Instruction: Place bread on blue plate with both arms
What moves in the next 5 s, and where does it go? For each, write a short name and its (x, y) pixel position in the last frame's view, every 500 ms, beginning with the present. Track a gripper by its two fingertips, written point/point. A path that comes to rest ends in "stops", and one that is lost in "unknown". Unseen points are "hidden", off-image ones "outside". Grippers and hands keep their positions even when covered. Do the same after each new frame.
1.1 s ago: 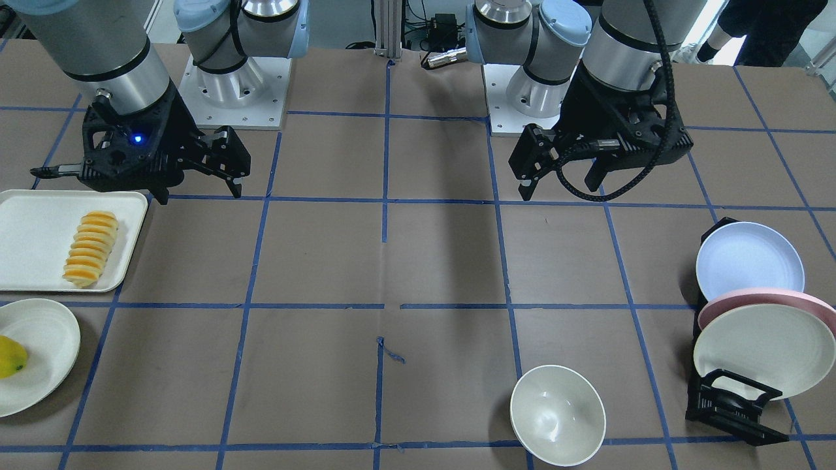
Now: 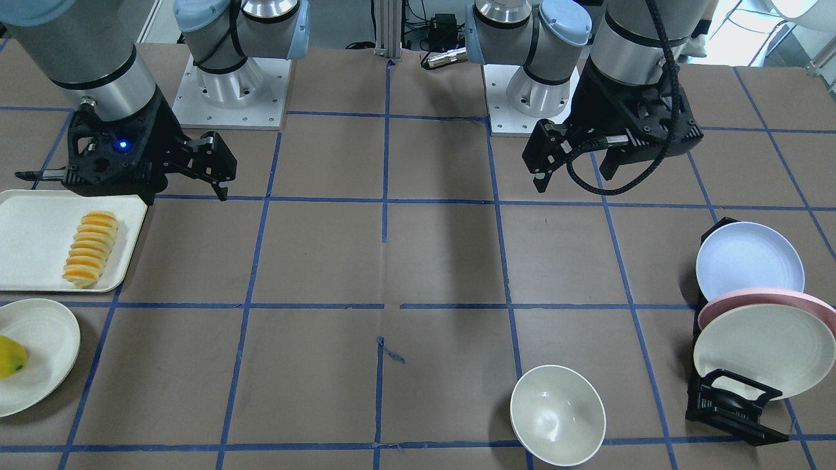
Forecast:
ridged yellow bread: (90, 248) (90, 248) (90, 248) (90, 248) (90, 248) (90, 248) (91, 242) (83, 238) (68, 235) stops
blue plate: (750, 264) (750, 264) (750, 264) (750, 264) (750, 264) (750, 264) (748, 269) (749, 273) (753, 275) (763, 261) (767, 234)
robot's left gripper: (602, 178)/(542, 189) (680, 180)/(630, 203) (780, 167)/(749, 203) (812, 196)/(796, 235) (791, 222)/(779, 259) (783, 229)/(774, 263) (779, 241)/(776, 252) (779, 244)/(779, 244) (778, 244)/(778, 244) (787, 228)/(787, 228) (808, 193)/(808, 193)
robot's right gripper: (221, 197)/(155, 200) (143, 202)/(85, 198) (115, 217)/(63, 213) (115, 233)/(62, 234) (116, 242)/(67, 246) (110, 250)/(64, 253) (107, 246)/(88, 248) (94, 238)/(86, 238) (75, 240)/(67, 240) (70, 238)/(62, 239) (76, 235)/(67, 235)

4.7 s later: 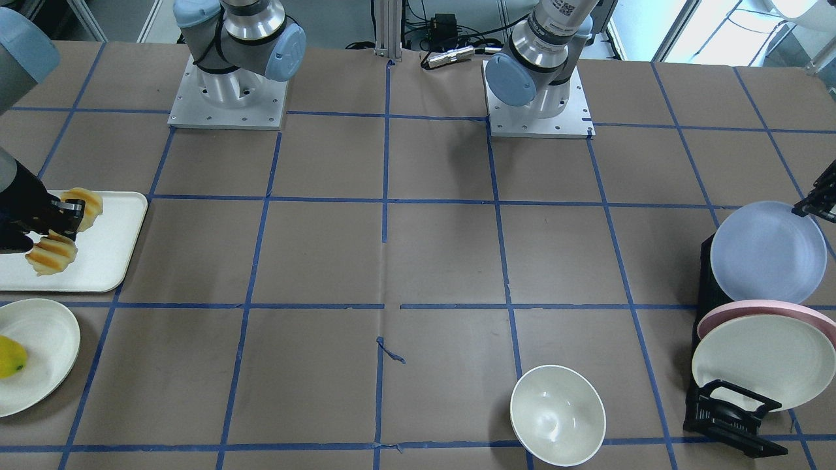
ridged yellow bread: (67, 231) (76, 229) (95, 228) (115, 228) (135, 228) (185, 225) (242, 220) (299, 244) (356, 289) (377, 313) (391, 320)
blue plate: (768, 253) (767, 215) (677, 236) (574, 265) (472, 295) (429, 306) (399, 314) (387, 317) stops
robot's left gripper: (796, 213)/(796, 213) (803, 169)/(803, 169) (748, 171)/(748, 171) (650, 221)/(650, 221) (535, 280)/(535, 280) (457, 306)/(457, 306) (440, 310)/(440, 310) (464, 307)/(428, 302) (518, 264)/(465, 263) (552, 200)/(492, 200) (560, 181)/(499, 181)
robot's right gripper: (72, 237)/(64, 237) (83, 235)/(74, 235) (103, 235)/(94, 235) (114, 237)/(105, 237) (136, 235)/(127, 235) (183, 235)/(175, 234) (249, 227)/(242, 227) (311, 245)/(304, 245) (367, 285)/(360, 285) (386, 308)/(377, 309) (407, 309)/(365, 313)

